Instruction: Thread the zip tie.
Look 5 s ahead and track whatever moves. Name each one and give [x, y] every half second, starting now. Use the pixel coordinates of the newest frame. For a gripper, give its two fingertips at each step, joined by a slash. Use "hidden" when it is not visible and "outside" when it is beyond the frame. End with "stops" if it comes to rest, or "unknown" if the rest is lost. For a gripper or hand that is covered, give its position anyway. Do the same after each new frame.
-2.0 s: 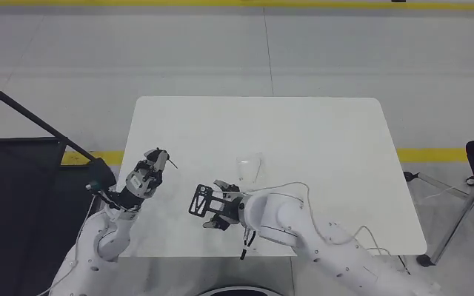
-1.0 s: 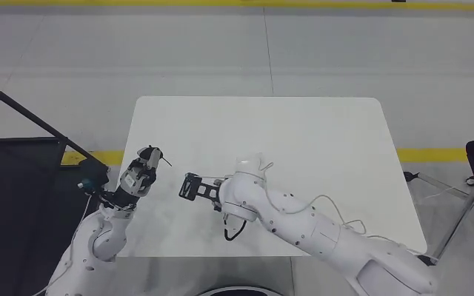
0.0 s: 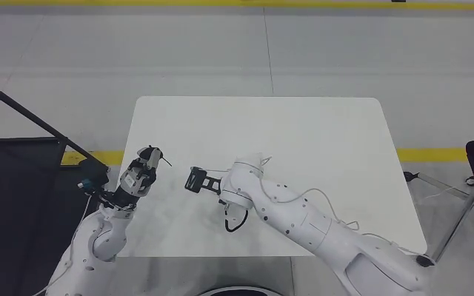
black zip tie: [163, 158] [163, 158] [163, 158] [163, 158] [164, 158] [171, 159] [183, 161] [194, 164] [206, 167] [217, 172] [224, 176]
robot's left gripper: [157, 147]/[157, 147] [157, 147]/[157, 147] [157, 147]/[157, 147] [157, 147]/[157, 147] [157, 147]/[157, 147] [169, 149]/[170, 149] [185, 154]/[185, 154] [189, 153]/[190, 154] [206, 162]/[207, 162] [210, 164]/[210, 164] [226, 174]/[227, 174]
robot's right gripper: [220, 198]/[227, 183] [221, 196]/[226, 185] [222, 194]/[226, 186] [222, 189]/[222, 188] [213, 174]/[213, 174] [239, 172]/[239, 172] [247, 174]/[248, 174] [252, 176]/[252, 176] [292, 181]/[293, 181] stops

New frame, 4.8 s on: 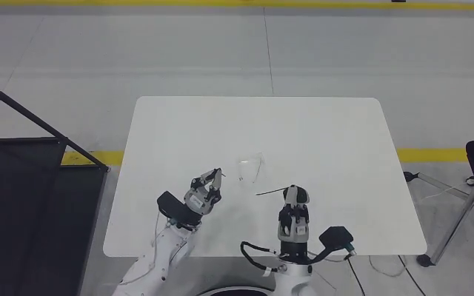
black zip tie: [275, 191] [271, 186] [267, 181] [259, 178] [251, 175] [248, 173] stops
robot's right gripper: [294, 185]/[294, 185] [291, 181]/[291, 181] [287, 176]/[287, 176] [288, 176]/[288, 176] [270, 170]/[270, 170] stops

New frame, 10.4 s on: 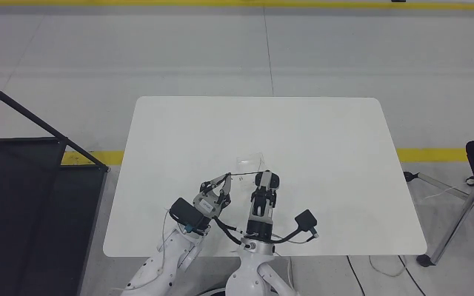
black zip tie: [247, 173] [246, 173] [246, 172] [248, 173] [249, 173] [248, 173] [250, 173] [249, 173] [255, 171] [258, 172] [262, 174]
robot's right gripper: [269, 171]/[269, 171] [266, 170]/[267, 170] [269, 169]/[269, 170] [270, 171]/[270, 171] [271, 172]/[271, 172] [269, 170]/[269, 170] [274, 171]/[274, 171] [268, 169]/[268, 169] [275, 168]/[276, 168] [276, 168]/[276, 168] [283, 172]/[284, 172]

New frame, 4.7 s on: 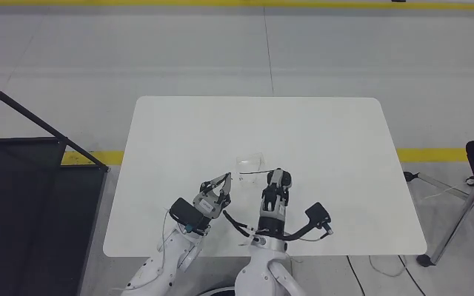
black zip tie: [259, 172] [260, 174] [254, 175] [248, 176] [244, 177] [244, 176] [244, 175] [245, 176] stops
robot's right gripper: [280, 169]/[280, 169] [279, 171]/[279, 171] [277, 171]/[277, 171] [267, 174]/[267, 174] [265, 173]/[265, 173] [265, 173]/[265, 173] [266, 173]/[266, 173] [270, 176]/[270, 176] stops

